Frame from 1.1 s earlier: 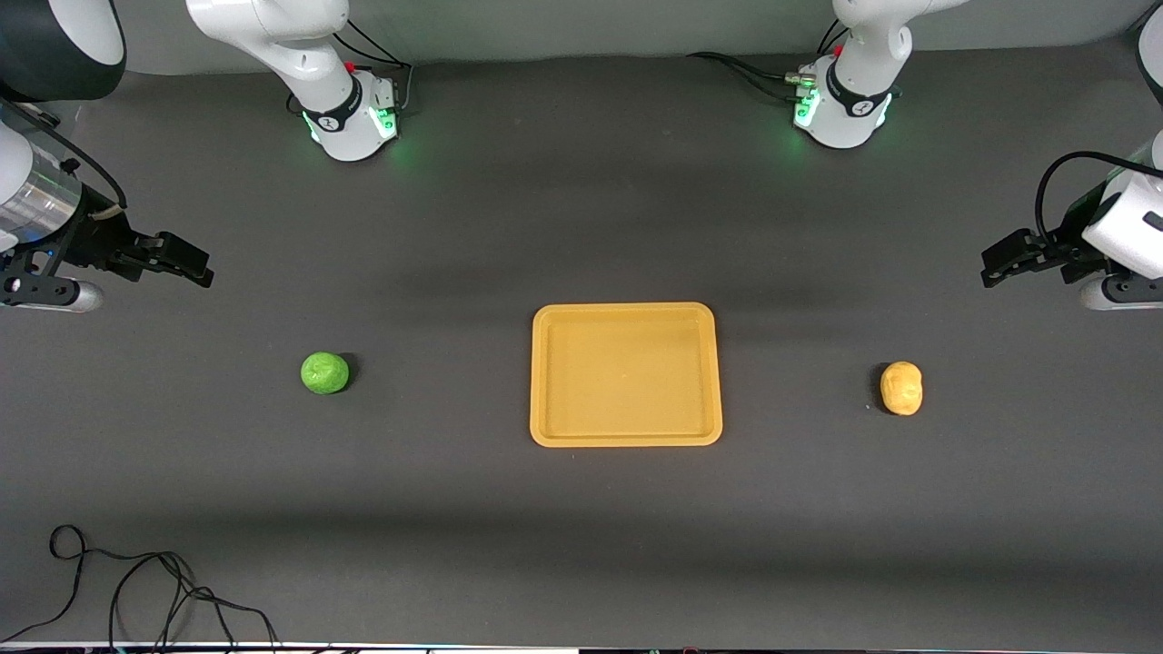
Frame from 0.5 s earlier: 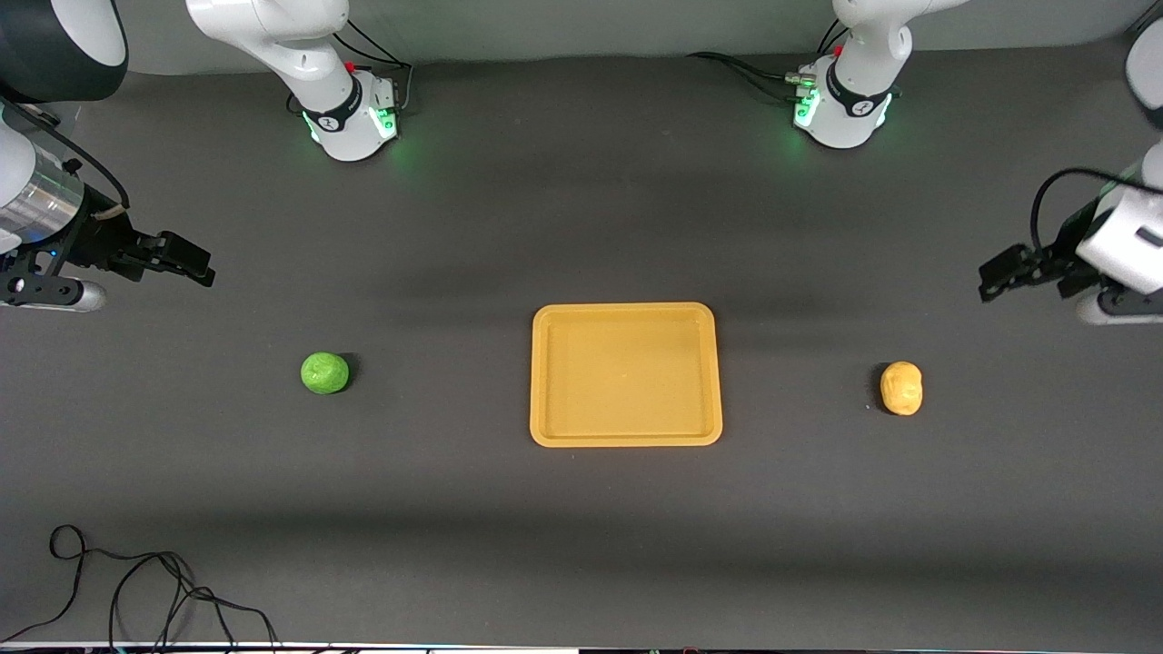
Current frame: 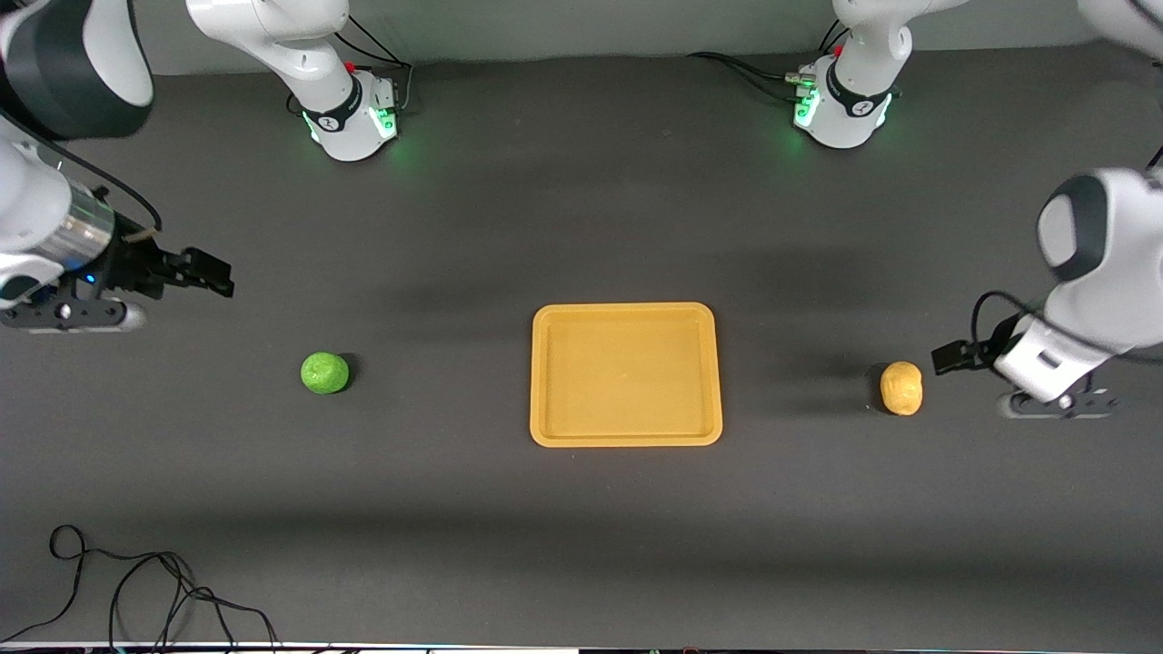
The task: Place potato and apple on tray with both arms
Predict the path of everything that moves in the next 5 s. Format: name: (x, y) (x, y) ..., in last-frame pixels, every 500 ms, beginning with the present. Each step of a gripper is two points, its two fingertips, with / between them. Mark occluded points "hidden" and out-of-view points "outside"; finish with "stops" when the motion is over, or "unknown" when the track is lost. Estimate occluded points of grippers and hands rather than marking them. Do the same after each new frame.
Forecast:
green apple: (325, 372) (325, 372) (325, 372) (325, 373) (316, 376) (302, 364) (378, 374) (448, 375) (517, 373) (587, 371) (596, 371)
yellow potato: (901, 387) (901, 387) (901, 387) (888, 387) (816, 347) hidden hidden hidden hidden (687, 367) (687, 367)
robot's left gripper: (940, 369)/(1001, 368) (894, 392)/(947, 393) (874, 390)/(921, 392) (875, 394)/(907, 393) (792, 363)/(827, 356) (683, 368)/(715, 360) (679, 374)/(710, 366) (668, 373)/(714, 361) (737, 384)/(790, 373) (900, 366)/(966, 361) (960, 332)/(1032, 330)
robot's right gripper: (164, 292)/(229, 290) (218, 350)/(275, 348) (281, 359)/(328, 358) (299, 374)/(343, 373) (296, 378)/(332, 378) (282, 363)/(323, 365) (354, 372)/(395, 378) (421, 379)/(460, 392) (526, 359)/(566, 368) (574, 365)/(610, 373) (569, 367)/(616, 377)

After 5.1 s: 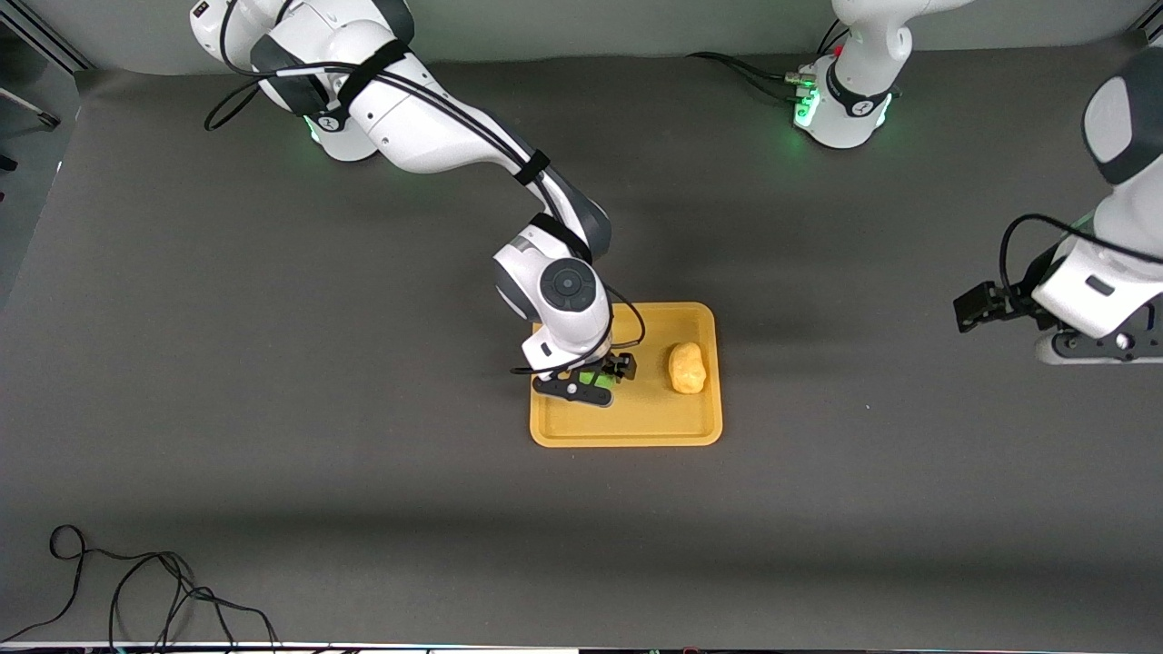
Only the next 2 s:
robot's right gripper: (569, 369)/(616, 378) (497, 385)/(550, 397) (373, 374)/(430, 385) (214, 346)/(274, 361) (113, 279)/(174, 294)

